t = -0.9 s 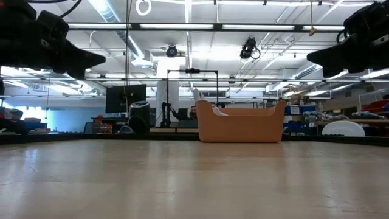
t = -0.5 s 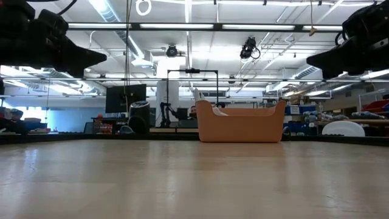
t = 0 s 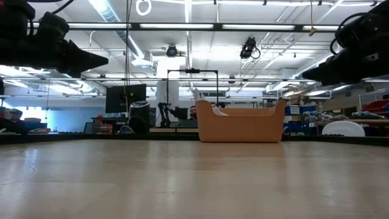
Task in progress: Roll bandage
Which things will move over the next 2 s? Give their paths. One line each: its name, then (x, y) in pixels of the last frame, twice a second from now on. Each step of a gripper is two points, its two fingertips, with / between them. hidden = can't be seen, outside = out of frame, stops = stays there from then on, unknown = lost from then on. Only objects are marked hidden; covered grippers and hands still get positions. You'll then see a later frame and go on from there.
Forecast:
robot's right gripper: (303, 76)/(302, 76) (299, 70)/(299, 70) (298, 66)/(298, 66) stops

